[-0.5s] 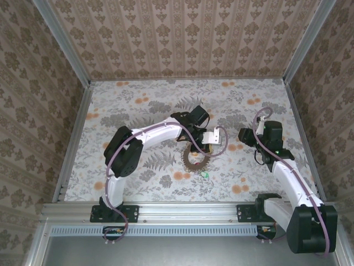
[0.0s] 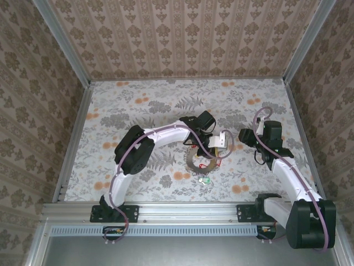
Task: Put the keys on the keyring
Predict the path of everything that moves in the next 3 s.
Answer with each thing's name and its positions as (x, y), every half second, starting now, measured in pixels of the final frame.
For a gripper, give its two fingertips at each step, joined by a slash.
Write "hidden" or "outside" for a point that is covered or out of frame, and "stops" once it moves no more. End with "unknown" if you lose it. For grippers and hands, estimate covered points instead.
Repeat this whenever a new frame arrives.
robot's left gripper: (216, 155)/(216, 157) (197, 132)/(198, 137) (142, 113)/(159, 124) (115, 127)/(134, 131) (116, 127)/(134, 131) (109, 122)/(128, 124) (109, 124)/(128, 125)
robot's right gripper: (242, 132)/(251, 135) (244, 127)/(260, 130) (236, 129)/(256, 128) (231, 126)/(250, 124) (236, 121)/(255, 121) stops

